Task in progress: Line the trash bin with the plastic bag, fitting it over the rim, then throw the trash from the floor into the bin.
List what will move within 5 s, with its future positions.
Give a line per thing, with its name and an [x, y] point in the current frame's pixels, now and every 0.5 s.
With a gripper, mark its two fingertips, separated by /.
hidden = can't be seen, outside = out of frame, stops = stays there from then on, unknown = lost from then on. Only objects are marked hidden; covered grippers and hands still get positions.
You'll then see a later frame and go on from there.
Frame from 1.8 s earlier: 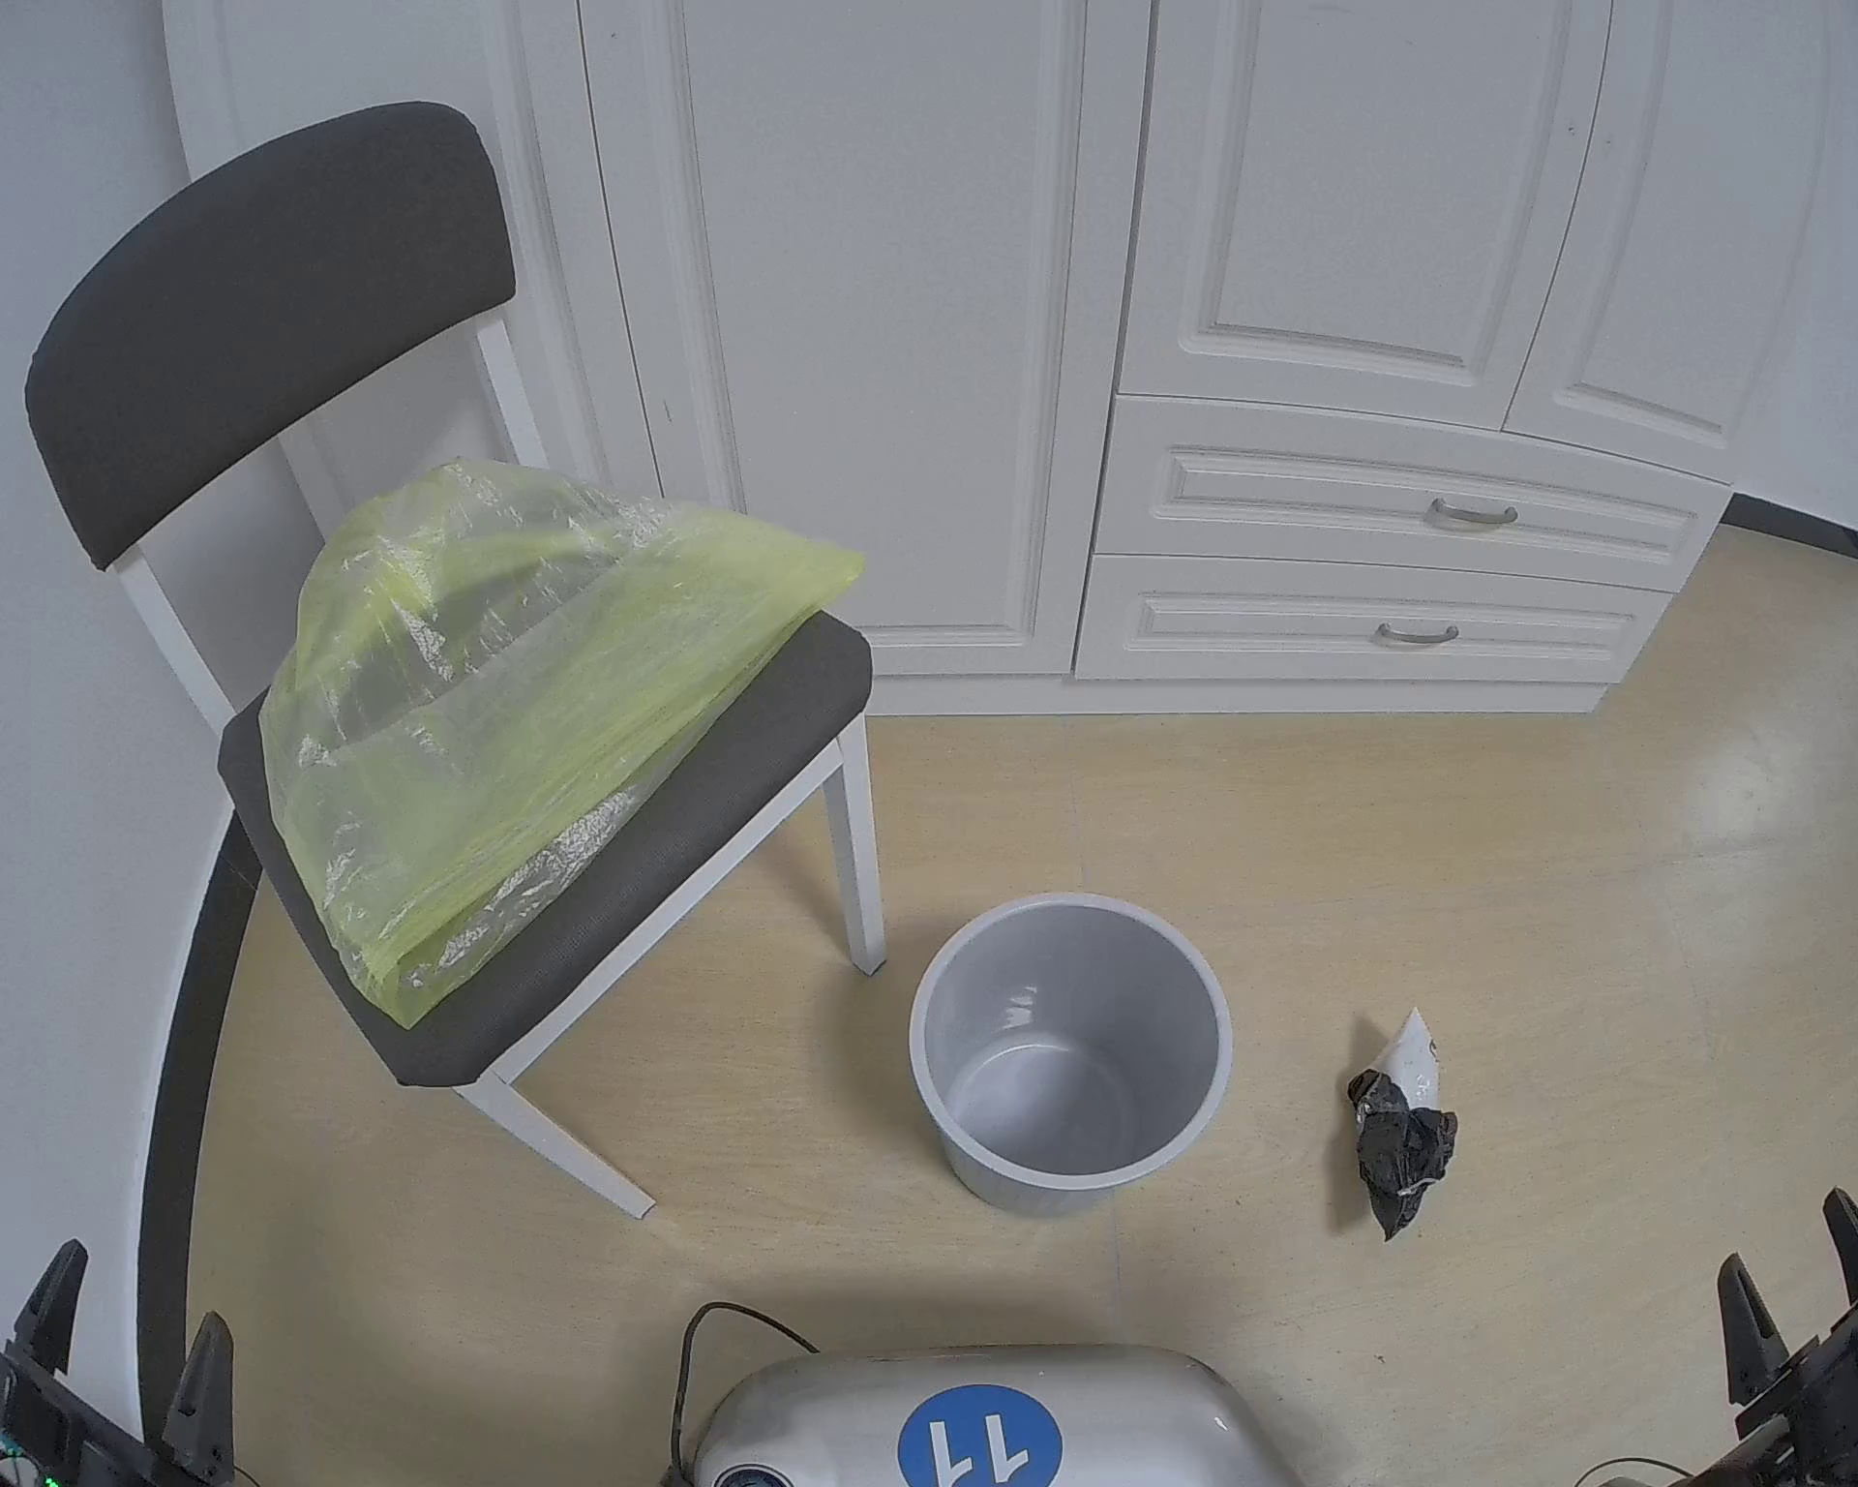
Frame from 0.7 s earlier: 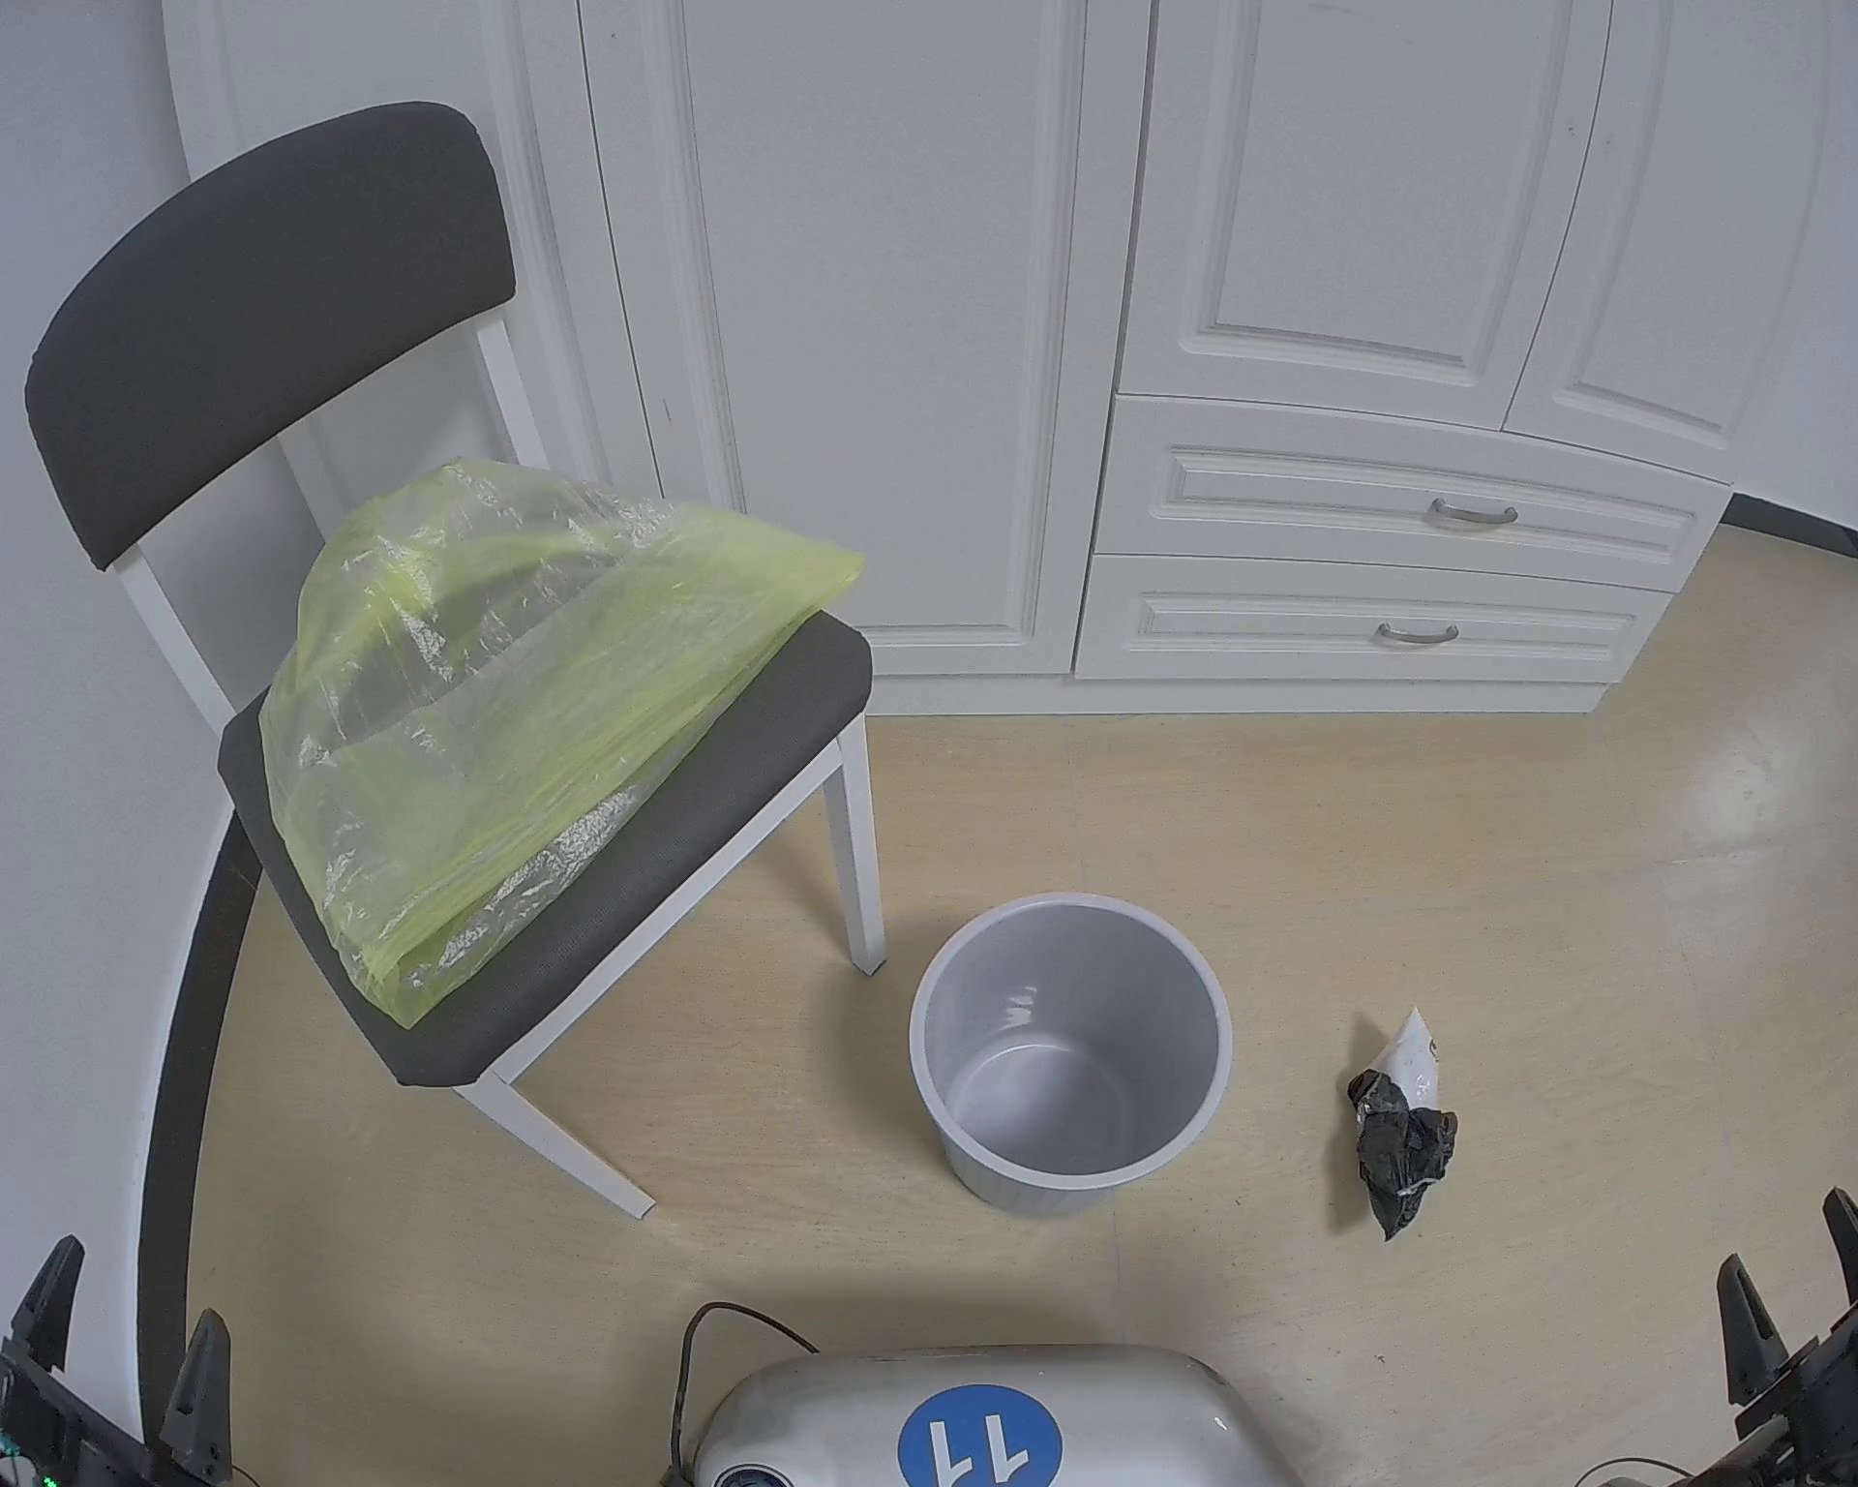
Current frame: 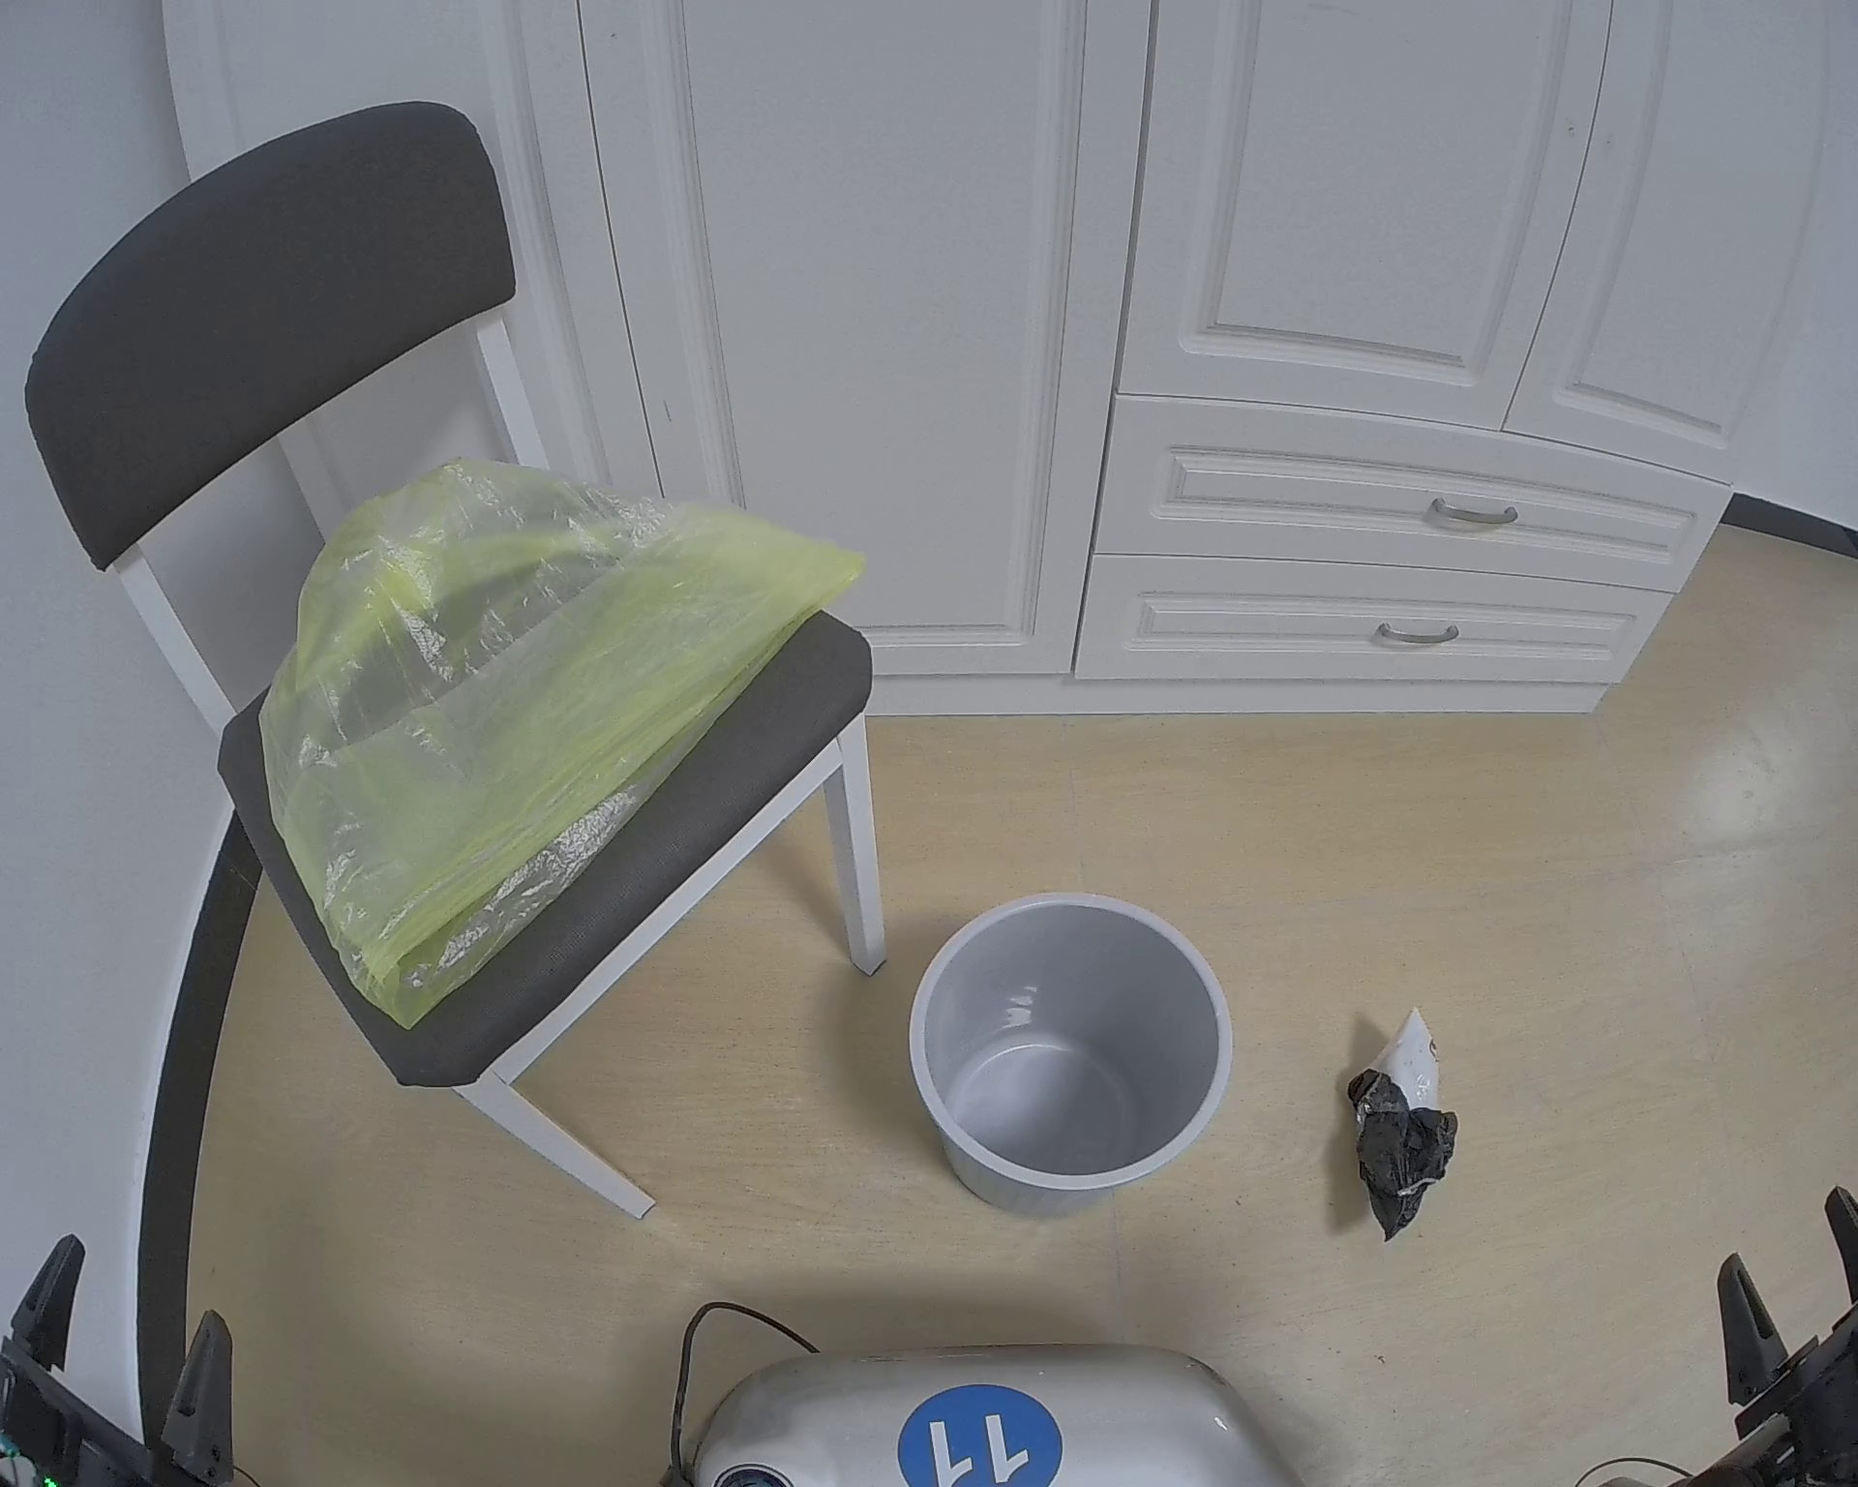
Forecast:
robot's left gripper: [83, 1250]/[219, 1321] [78, 1251]/[203, 1307] [77, 1250]/[203, 1308] outside/[100, 1248] outside/[107, 1192] [14, 1020]/[138, 1093] [60, 940]/[190, 994] [88, 881]/[221, 920] [149, 899]/[300, 939] [234, 954]/[408, 1021] [273, 972]/[442, 1023]
robot's right gripper: [1732, 1262]/[1832, 1199] [1734, 1260]/[1833, 1198] [1770, 1229]/[1841, 1177] [1771, 1242]/[1856, 1162] [1800, 1231]/outside [1824, 1060]/outside [1790, 910]/outside [1728, 843]/[1818, 821] [1665, 867]/[1760, 862] [1550, 797]/[1679, 823] [1524, 821]/[1657, 839]

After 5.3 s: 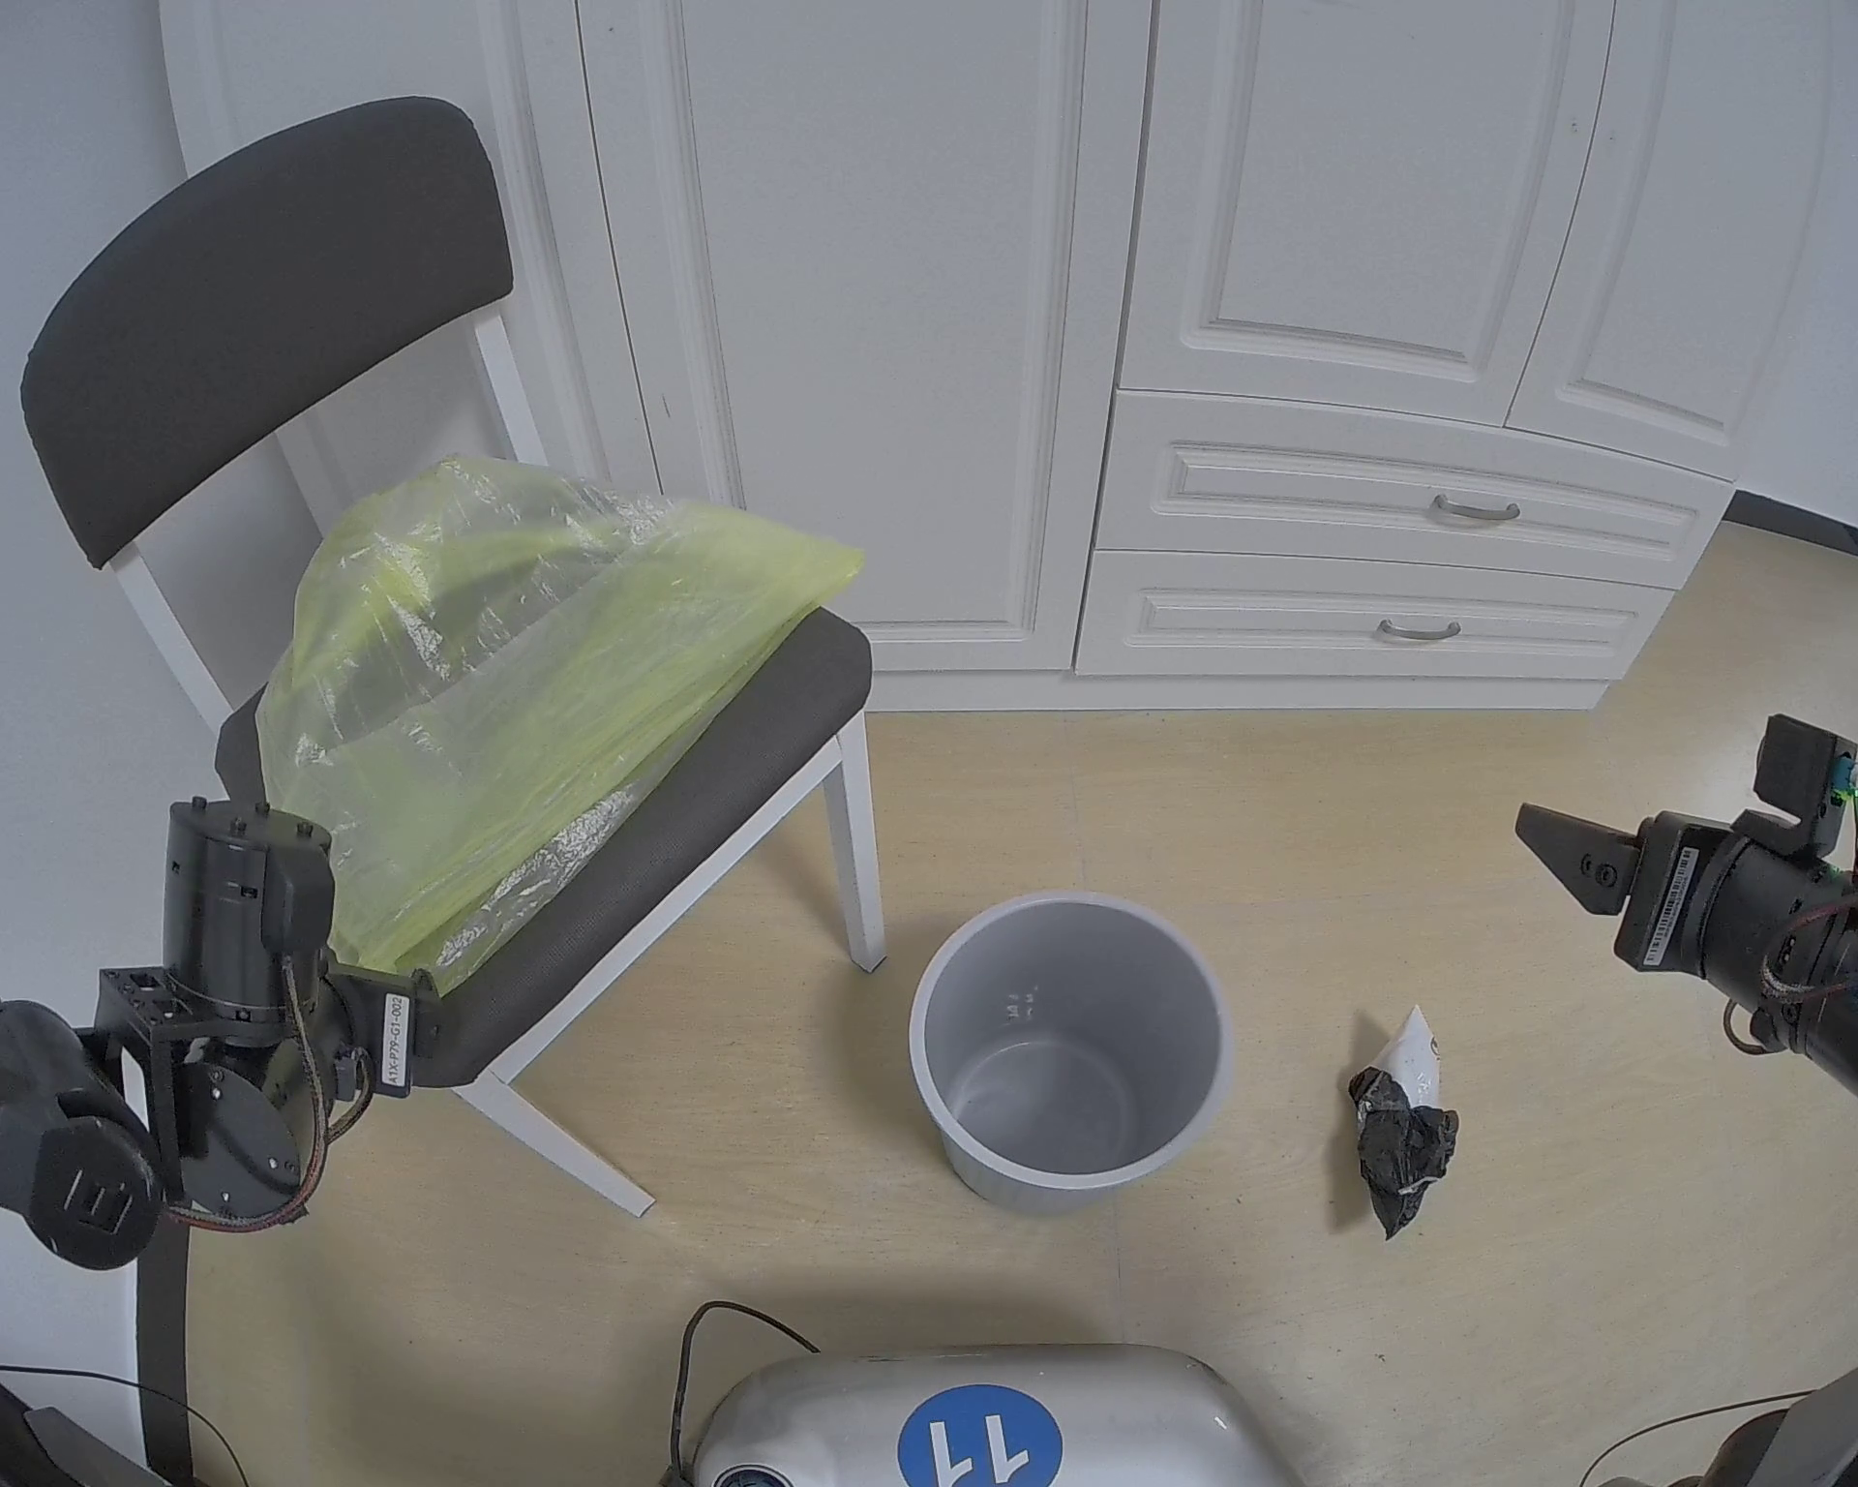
yellow plastic bag: [514, 694] [514, 694] [505, 697] [515, 690] [559, 691] [630, 729] [676, 761] [763, 932] [749, 1031] [734, 1130] [753, 1159]
robot's left gripper: [257, 950]/[420, 987] [263, 929]/[421, 948] [332, 948]/[341, 949] [354, 905]/[363, 906] [494, 816]/[505, 818] [554, 793]/[566, 796] [575, 780]/[586, 785] [573, 943]/[582, 957] [555, 1007]/[563, 1023] [559, 1057]/[566, 1077] [575, 1092]/[582, 1113]
robot's right gripper: [1530, 814]/[1662, 835] [1539, 812]/[1669, 834] [1537, 814]/[1665, 835] [1545, 853]/[1672, 853] [1537, 891]/[1667, 877] [1534, 899]/[1665, 875] [1459, 931]/[1599, 896] [1420, 949]/[1558, 911] [1358, 1032]/[1492, 976] [1278, 1035]/[1417, 982] [1288, 969]/[1429, 928]

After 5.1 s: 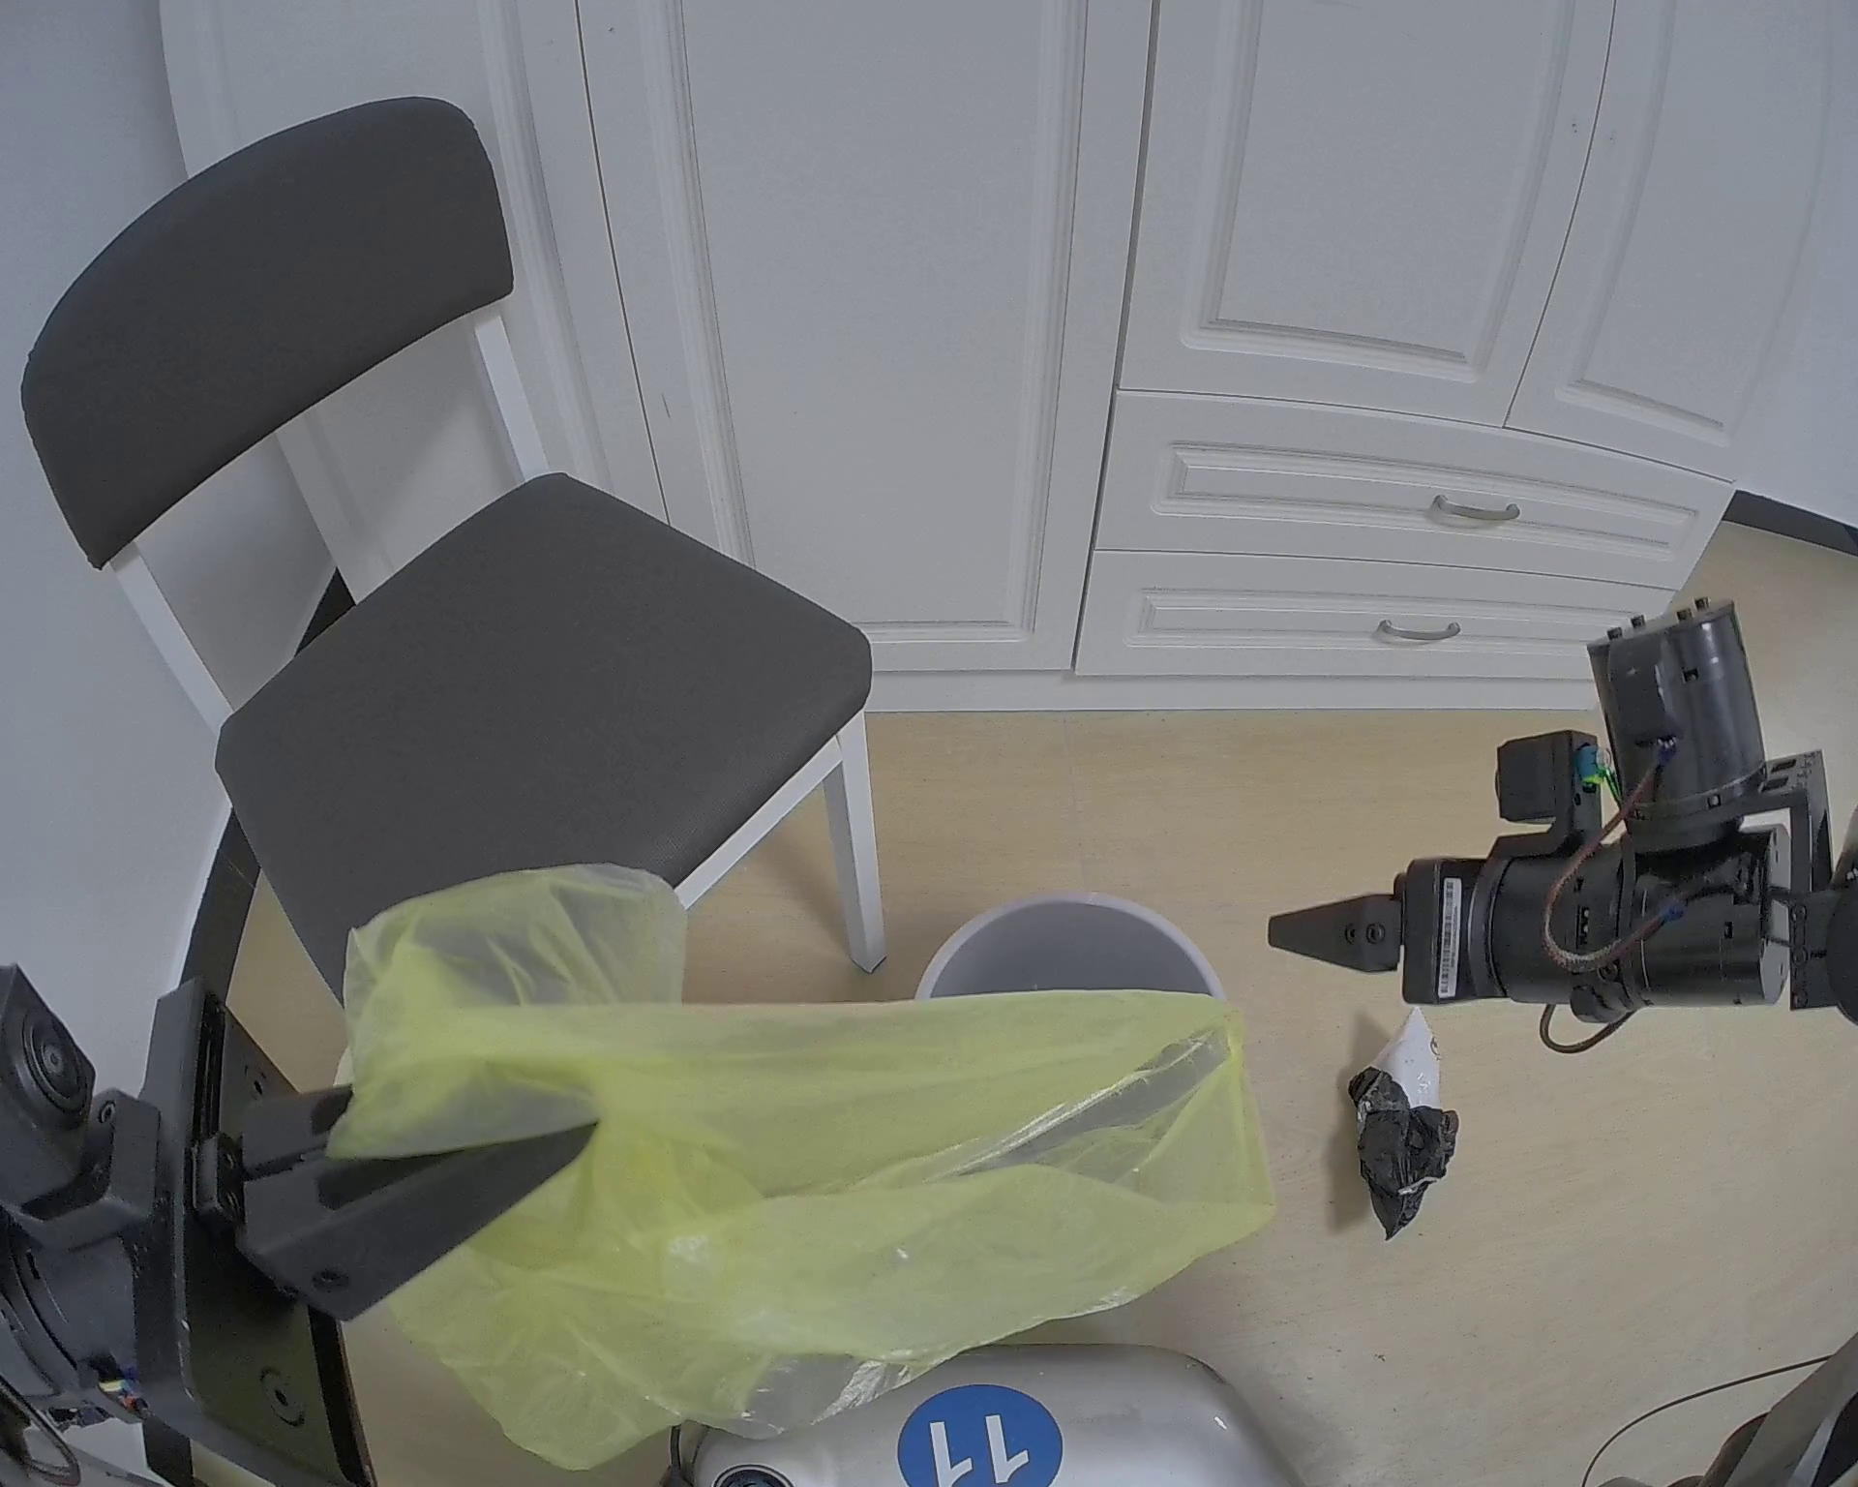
yellow plastic bag: [761, 1162] [724, 1175] [690, 1195] [688, 1218] [710, 1197] [722, 1178] [702, 1181] [670, 1171] [629, 1140] [600, 1126] [623, 1147]
robot's left gripper: [579, 1097]/[585, 1117] [583, 1101]/[590, 1121] [569, 1083]/[576, 1103] [535, 1039]/[541, 1060] [537, 1057]/[543, 1078] [538, 1068]/[544, 1089] [533, 1054]/[539, 1075] [493, 1024]/[498, 1046] [382, 980]/[383, 1005] [330, 1096]/[330, 1126] [337, 1105]/[336, 1136]
robot's right gripper: [1279, 932]/[1418, 926] [1206, 1001]/[1341, 993] [1159, 1197]/[1292, 1131] [1164, 1288]/[1290, 1188] [1202, 1240]/[1328, 1135] [1227, 1171]/[1353, 1076] [1283, 1176]/[1399, 1068] [1214, 1314]/[1324, 1184] [1144, 1271]/[1266, 1168] [1074, 1211]/[1192, 1137] [1094, 1223]/[1210, 1153]

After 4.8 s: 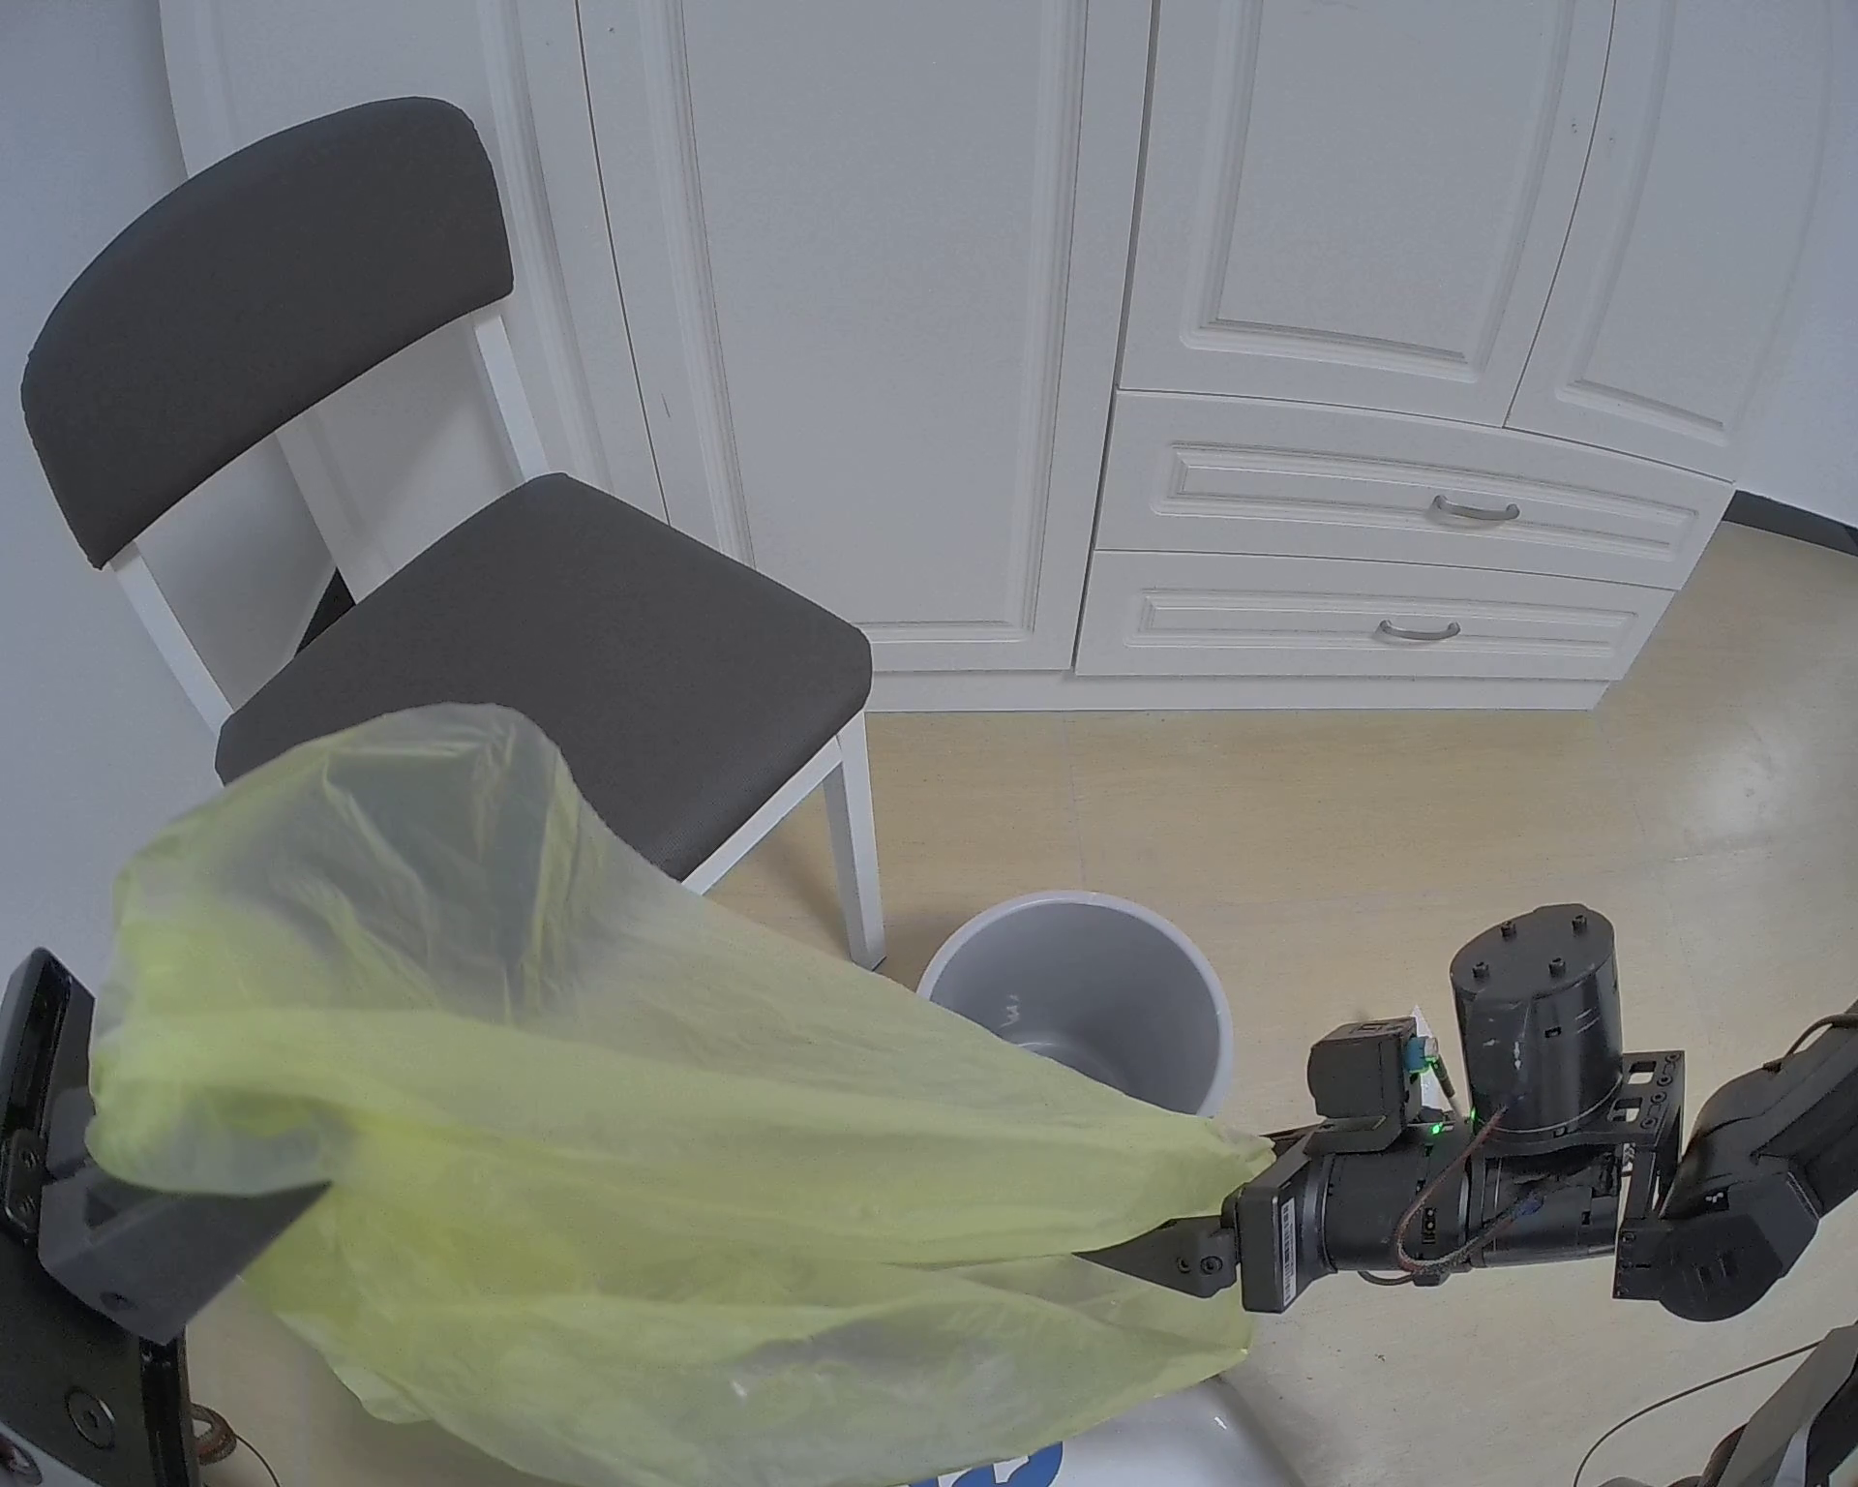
yellow plastic bag: [598, 1136] [651, 1160] [806, 1158] [917, 1114] [1010, 1061] [1103, 1008] [1107, 1114] [1105, 1156] [1099, 1138] [1089, 1133] [1080, 1141]
robot's left gripper: [330, 1103]/[330, 1133] [387, 1128]/[387, 1157] [555, 1146]/[557, 1169] [730, 1063]/[738, 1075] [729, 945]/[741, 948] [719, 940]/[731, 943] [741, 1067]/[751, 1073] [719, 1110]/[728, 1115] [707, 1104]/[717, 1108] [699, 1095]/[709, 1099] [677, 1078]/[686, 1082]
robot's right gripper: [1076, 1237]/[1193, 1162] [1117, 1205]/[1176, 1168] [1181, 1144]/[1188, 1141] [1307, 970]/[1314, 968] [1428, 939]/[1435, 936] [1534, 1027]/[1542, 1022] [1546, 1106]/[1553, 1099] stops

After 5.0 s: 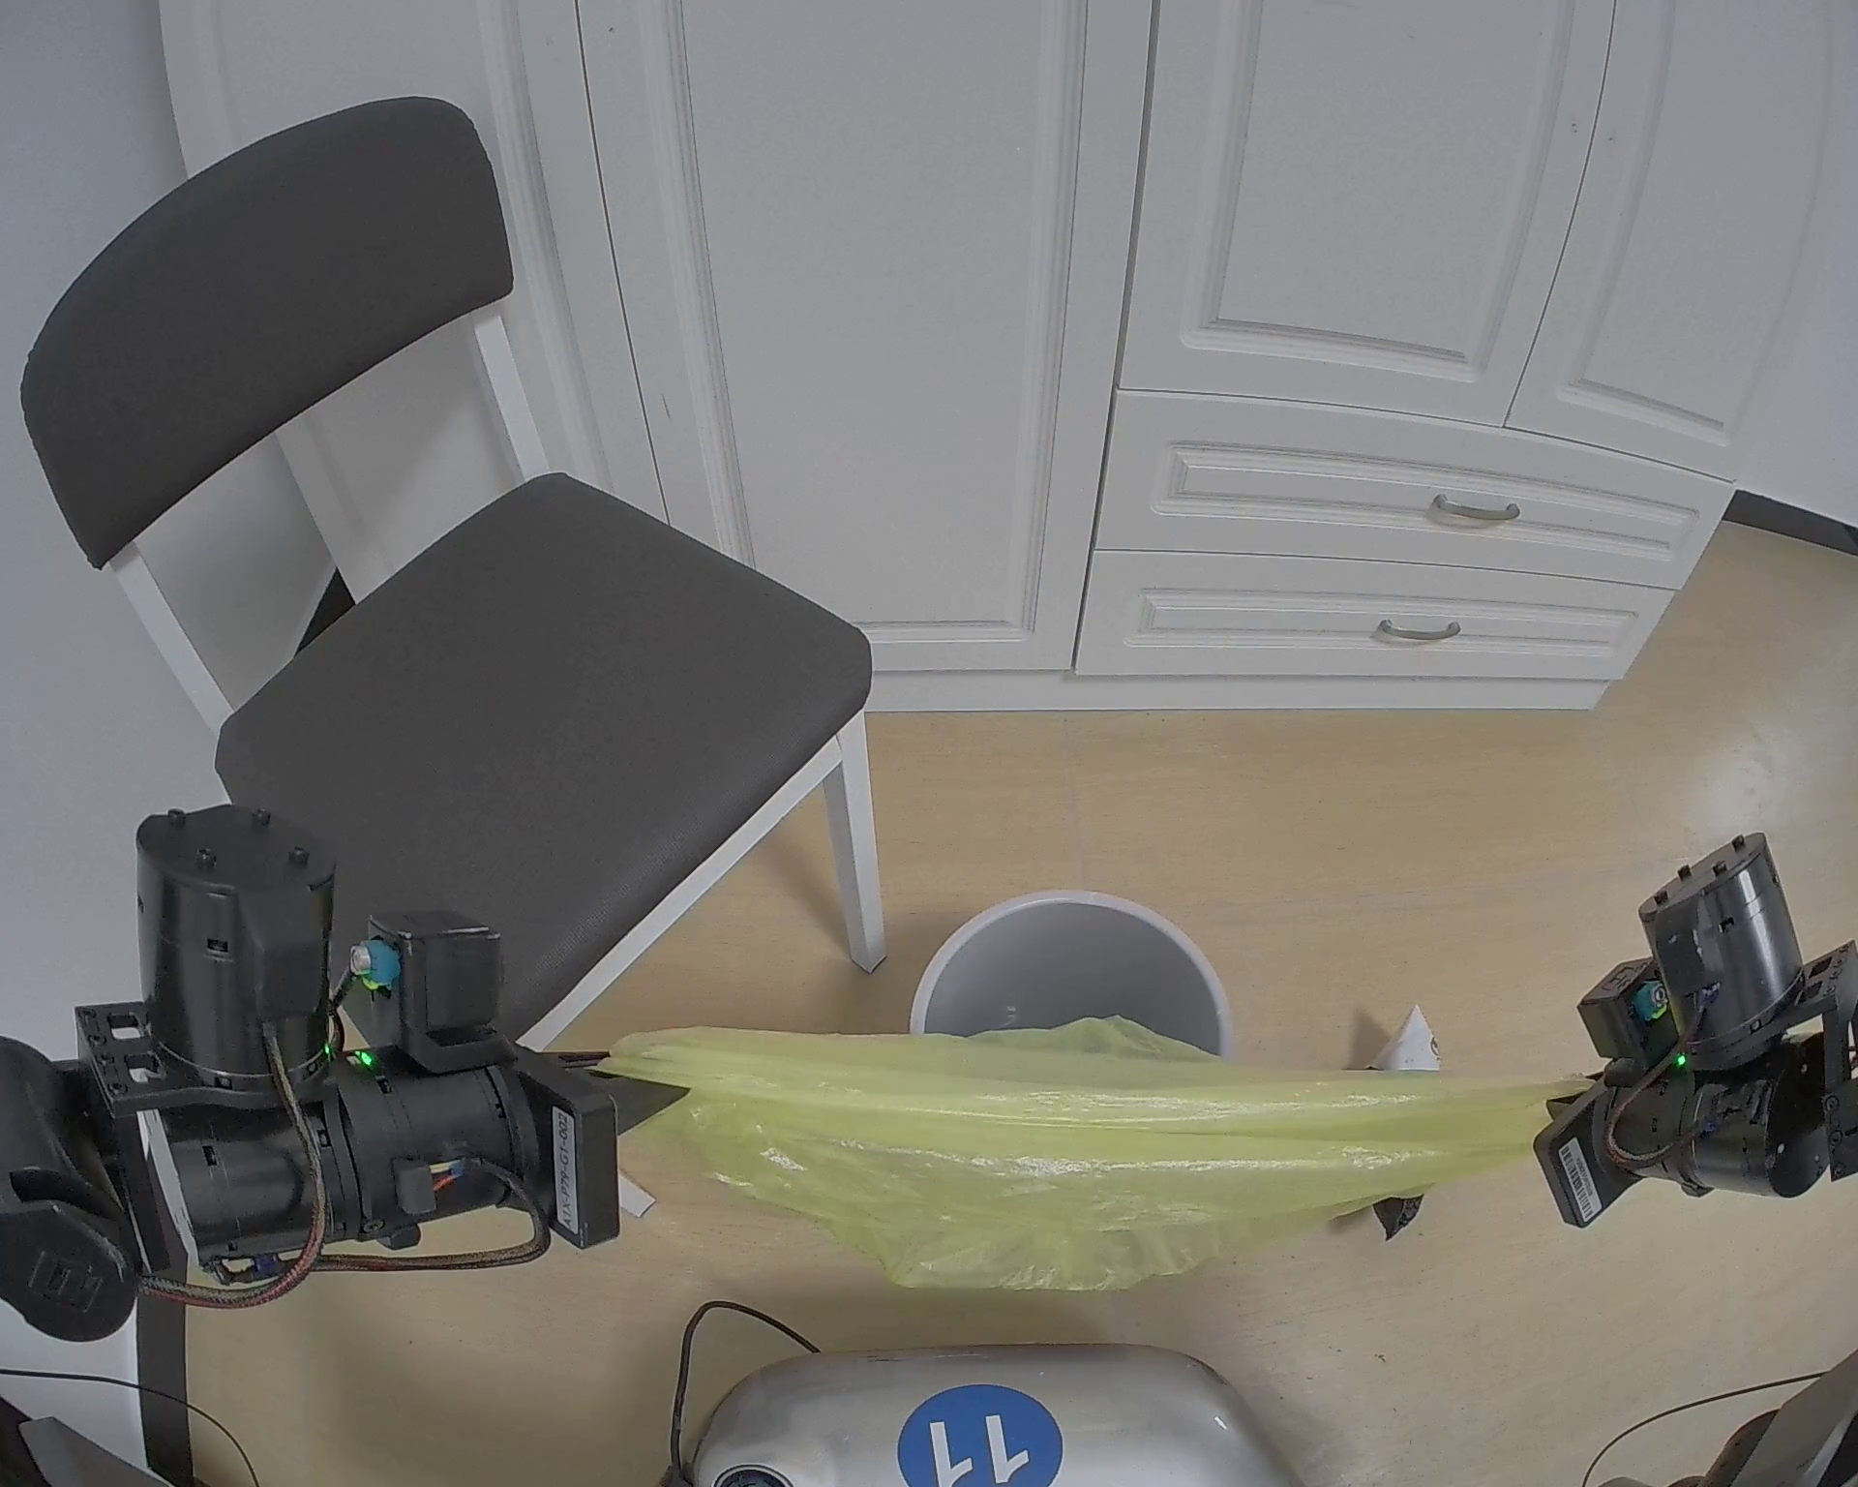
yellow plastic bag: [1080, 1141] [1080, 1136] [1087, 1143] [1119, 1140] [1143, 1120] [1160, 1070] [1150, 1023] [1086, 993] [1066, 1002] [1085, 1002] [1086, 1014]
robot's left gripper: [677, 1078]/[686, 1082] [677, 1075]/[686, 1079] [686, 1083]/[695, 1088] [717, 1079]/[727, 1083] [755, 1091]/[764, 1095] [842, 974]/[851, 976] [972, 894]/[981, 894] [971, 904]/[979, 904] [955, 885]/[963, 883] [969, 887]/[976, 886] [975, 906]/[981, 905]
robot's right gripper: [1560, 1103]/[1566, 1097] [1561, 1100]/[1568, 1095] [1553, 1094]/[1559, 1088] [1538, 1093]/[1545, 1087] [1513, 1071]/[1520, 1065] [1443, 1049]/[1450, 1045] [1283, 1000]/[1290, 999] [1136, 1014]/[1143, 1015] [1151, 1035]/[1157, 1036] [1182, 1008]/[1188, 1010] [1174, 1027]/[1180, 1028]

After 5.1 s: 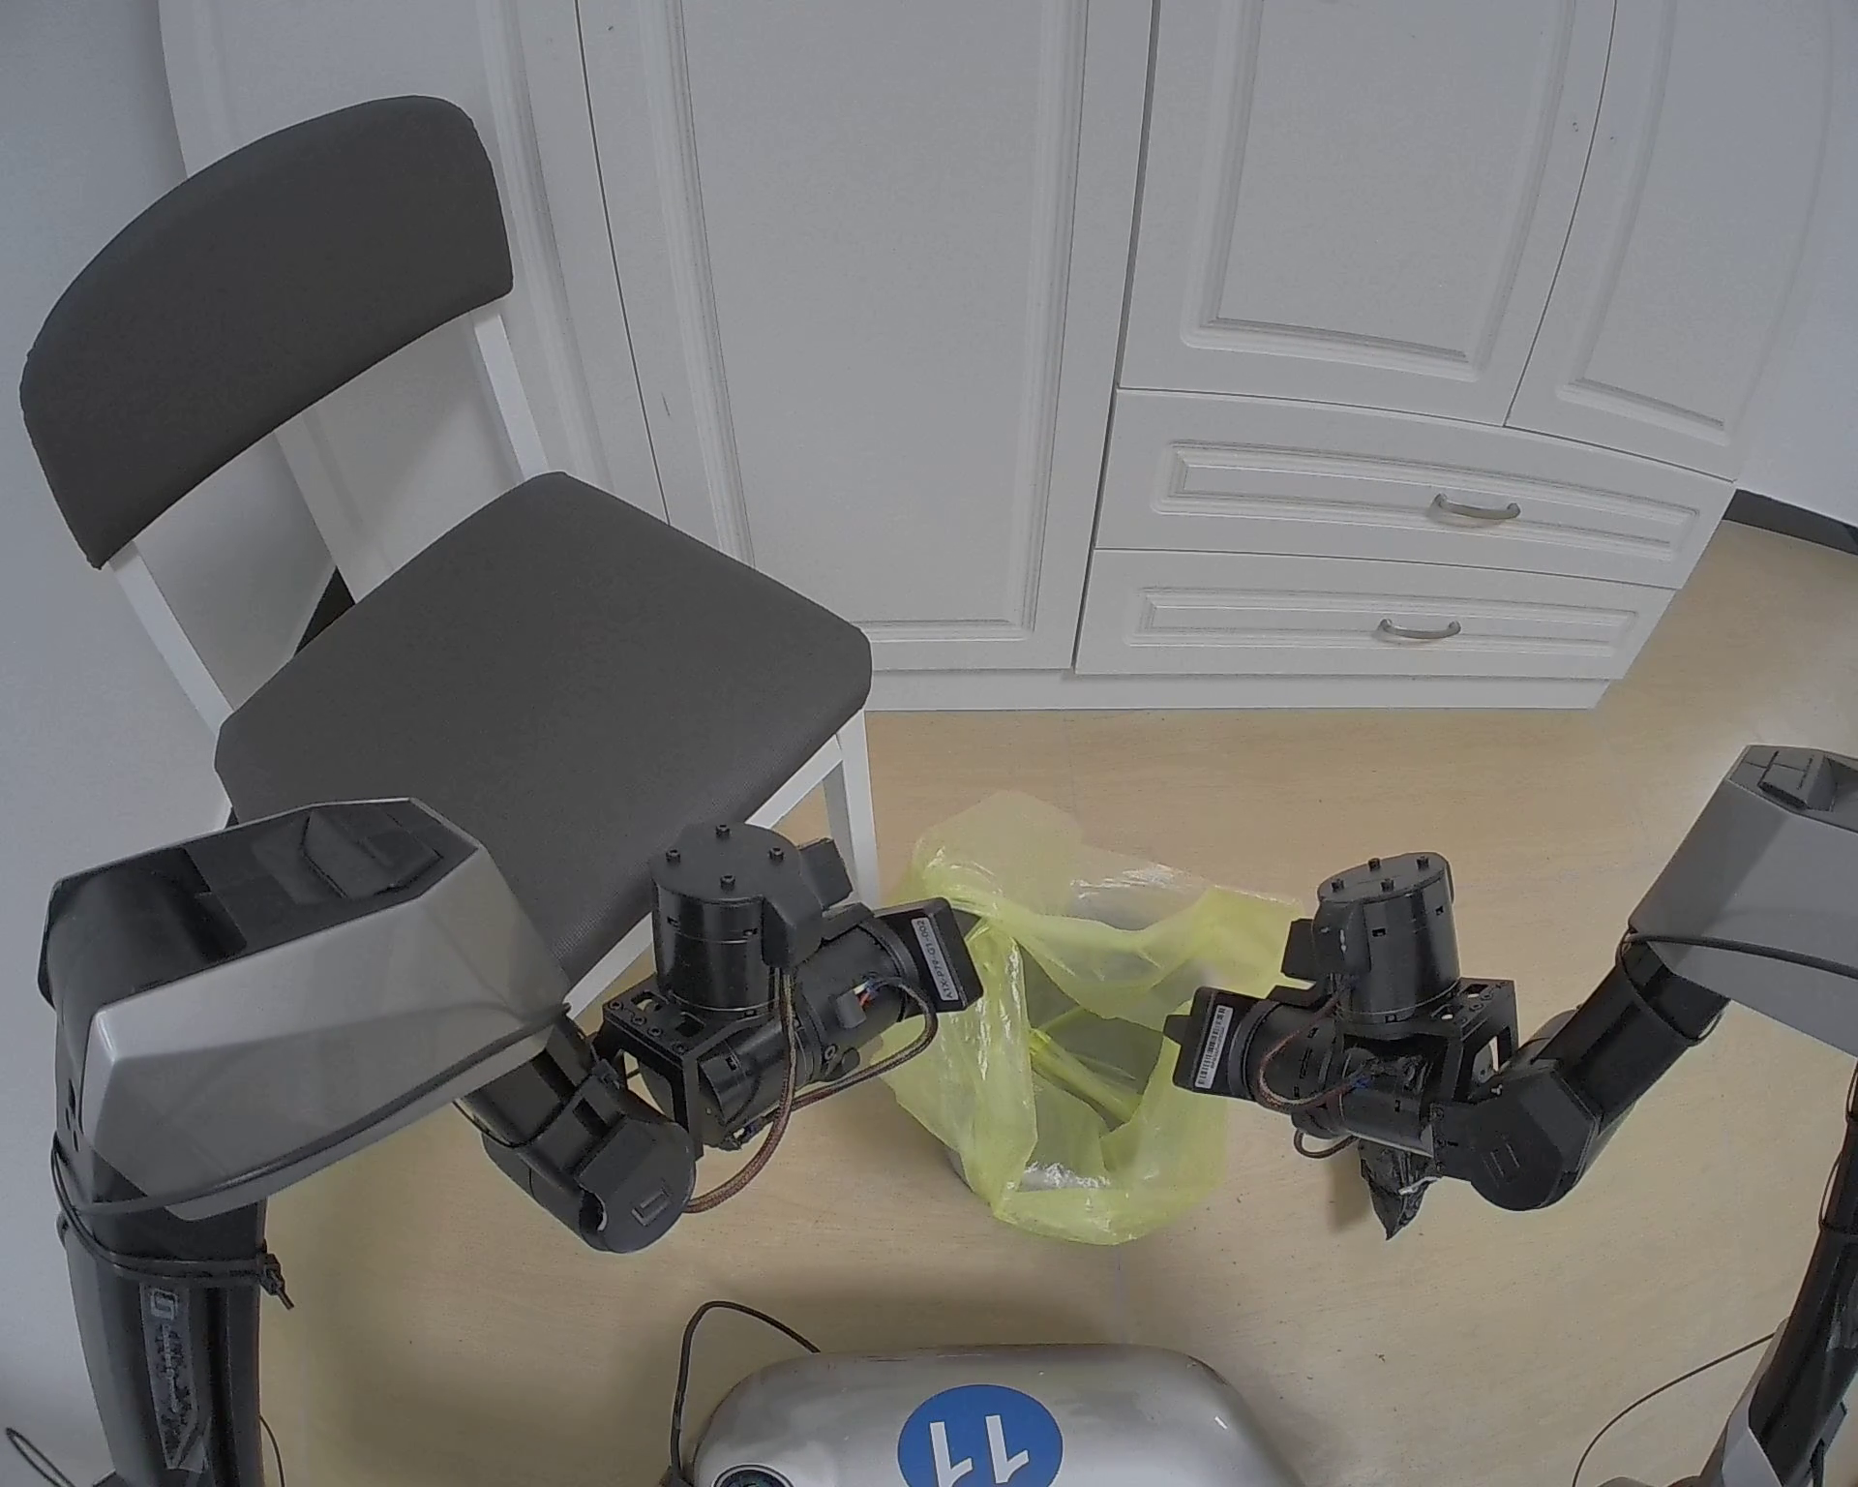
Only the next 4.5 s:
yellow plastic bag: [1086, 1017] [1065, 996] [1086, 973] [1095, 988] [1097, 1029] [1116, 1037] [1107, 1053] [1094, 1060] [1082, 1064] [1071, 1068]
robot's left gripper: [972, 908]/[979, 906] [951, 882]/[958, 880] [959, 851]/[965, 849] [980, 893]/[986, 891] [1014, 976]/[1021, 974] [1076, 930]/[1082, 929] [1063, 956]/[1069, 955] [1033, 945]/[1039, 944] [954, 945]/[960, 943] [912, 985]/[918, 984]
robot's right gripper: [1173, 1026]/[1179, 1027] [1147, 1009]/[1153, 1010] [1190, 955]/[1196, 957] [1180, 970]/[1185, 972] [1189, 989]/[1195, 991] [1237, 1017]/[1243, 1017] [1208, 1052]/[1215, 1052] [1215, 1062]/[1222, 1062] [1316, 1131]/[1322, 1129] [1270, 1159]/[1276, 1157]

